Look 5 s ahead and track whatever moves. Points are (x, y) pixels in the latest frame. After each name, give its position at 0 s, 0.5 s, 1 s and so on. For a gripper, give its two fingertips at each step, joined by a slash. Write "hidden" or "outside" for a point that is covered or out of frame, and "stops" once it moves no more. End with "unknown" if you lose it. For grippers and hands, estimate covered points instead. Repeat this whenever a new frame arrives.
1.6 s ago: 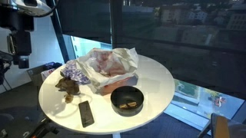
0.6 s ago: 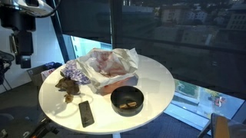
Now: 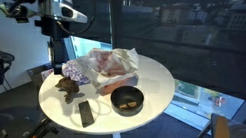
black bowl: (127, 101) (127, 101) (127, 101) (127, 101) (127, 101) (129, 101) (133, 102) (137, 103) (144, 104) (148, 105) (148, 104)
wooden sticks: (128, 105) (128, 105) (128, 105) (128, 105) (128, 105) (130, 105) (134, 105) (138, 105) (144, 104) (147, 106) (147, 105)
gripper: (59, 74)/(56, 66) (84, 90)/(85, 77) (95, 101)/(100, 86) (103, 109)/(110, 94) (108, 114)/(116, 101) (114, 119)/(122, 106) (119, 116)/(124, 110) (127, 113)/(129, 112) (133, 116)/(134, 114) (138, 113)/(139, 111) (138, 103)/(140, 101)

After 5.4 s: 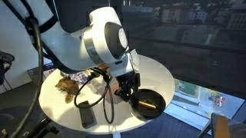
black bowl: (148, 104) (148, 104) (148, 104) (148, 104) (148, 105) (148, 106) (148, 106) (149, 105) (142, 105) stops
wooden sticks: (147, 105) (147, 105) (147, 105) (147, 105) (148, 106) (149, 107) (150, 107) (150, 100) (146, 96) (146, 94) (145, 92)
gripper: (132, 104)/(137, 97) (140, 104)/(149, 91) (159, 97)/(167, 82) (157, 94)/(162, 80) (148, 103)/(152, 90) (150, 110)/(155, 97) (151, 109)/(155, 98) (152, 105)/(153, 100) (148, 102)/(148, 101) (147, 100)/(147, 99) (148, 102)/(148, 102)

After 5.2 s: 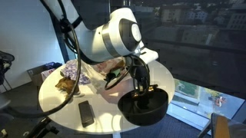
black bowl: (143, 106) (134, 81) (116, 58) (109, 56) (107, 62) (106, 68) (104, 69) (107, 65) (109, 70) (110, 75) (112, 77)
wooden sticks: (144, 91) (132, 70) (113, 49) (106, 44) hidden hidden hidden hidden hidden hidden hidden
gripper: (150, 101)/(150, 101) (145, 77)/(145, 77) (119, 54)/(119, 54) (113, 53)/(113, 53) (110, 61)/(110, 60) (107, 66)/(107, 66) (102, 70)/(102, 69) (102, 64)/(102, 64) (102, 71)/(101, 70) (109, 72)/(104, 70) (115, 69)/(108, 64)

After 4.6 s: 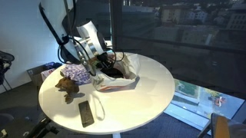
gripper: (111, 70)/(106, 67) (114, 70)/(108, 65) (113, 71)/(109, 66) (99, 72)/(94, 67) (93, 71)/(87, 66) (92, 72)/(86, 68) (89, 59)/(81, 57) (85, 59)/(76, 57) (82, 63)/(73, 61) (87, 68)/(79, 65) (86, 73)/(78, 70)

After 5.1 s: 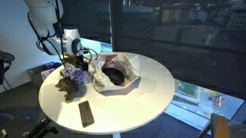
purple checkered cloth: (77, 74) (77, 73) (76, 72) (75, 69) (72, 62) (66, 51) (63, 40) (75, 34) (99, 37) (108, 53) (104, 64)
gripper: (85, 73)/(78, 70) (82, 72)/(80, 71) (80, 67)/(80, 67) (78, 59)/(77, 59) (71, 48)/(70, 48) (62, 31)/(61, 31) (55, 15)/(55, 15) (67, 6)/(66, 6) (93, 0)/(93, 1) (105, 25)/(104, 26) (102, 40)/(101, 40)

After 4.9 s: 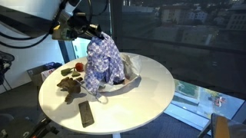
purple checkered cloth: (104, 63) (105, 69) (106, 73) (108, 75) stops
gripper: (103, 39)/(102, 39) (105, 47)/(104, 47) (112, 59)/(112, 59) (115, 65)/(114, 65) (114, 61)/(108, 64) (114, 57)/(107, 64) (95, 57)/(87, 62) (81, 62)/(71, 64) (82, 76)/(71, 75) (74, 81)/(63, 80) (82, 82)/(71, 82)

